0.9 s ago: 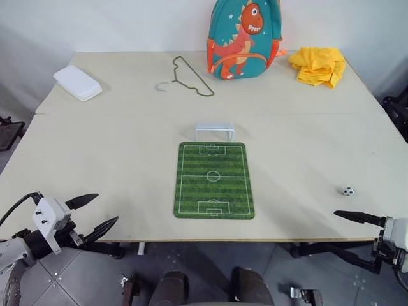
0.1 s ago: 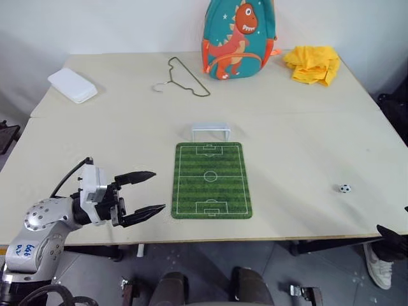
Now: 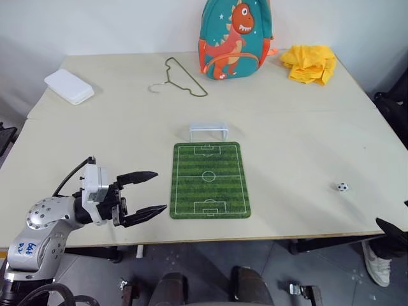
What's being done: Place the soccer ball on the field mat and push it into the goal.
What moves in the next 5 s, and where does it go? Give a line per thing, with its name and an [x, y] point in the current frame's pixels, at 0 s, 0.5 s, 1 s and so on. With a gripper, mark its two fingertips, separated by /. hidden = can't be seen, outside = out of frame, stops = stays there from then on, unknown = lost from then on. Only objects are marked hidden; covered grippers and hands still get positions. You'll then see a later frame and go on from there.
small black-and-white soccer ball: [342, 187] [343, 187] [344, 186] [310, 186] [209, 204] [207, 212] [203, 205] [205, 204] stops
left gripper: [158, 173]/[167, 206] [162, 174]/[170, 207] [165, 174]/[174, 207] [162, 177]/[170, 211] [152, 196]/[161, 229] [149, 199]/[161, 232] [149, 196]/[161, 229] [149, 196]/[161, 229] [149, 198]/[160, 229] [137, 196]/[148, 228] [142, 197]/[152, 229]
right gripper: [404, 202]/[375, 219] [380, 194]/[360, 207] [356, 187]/[345, 195] [306, 181]/[302, 189] [204, 198]/[206, 211] [201, 208]/[203, 219] [198, 201]/[199, 212] [198, 197]/[200, 219] [197, 184]/[200, 207] [238, 212]/[240, 219] [198, 221]/[198, 223]

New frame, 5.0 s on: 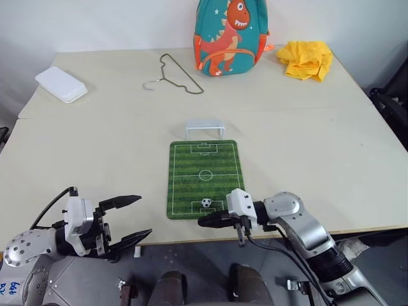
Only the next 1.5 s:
small black-and-white soccer ball: [206, 203] [200, 189] [192, 146] [193, 126]
left gripper: [142, 197]/[152, 229] [142, 194]/[154, 227] [130, 179]/[148, 206] [124, 173]/[145, 197]
right gripper: [198, 221]/[198, 223] [191, 197]/[191, 199] [226, 180]/[226, 183] [258, 168]/[258, 171]

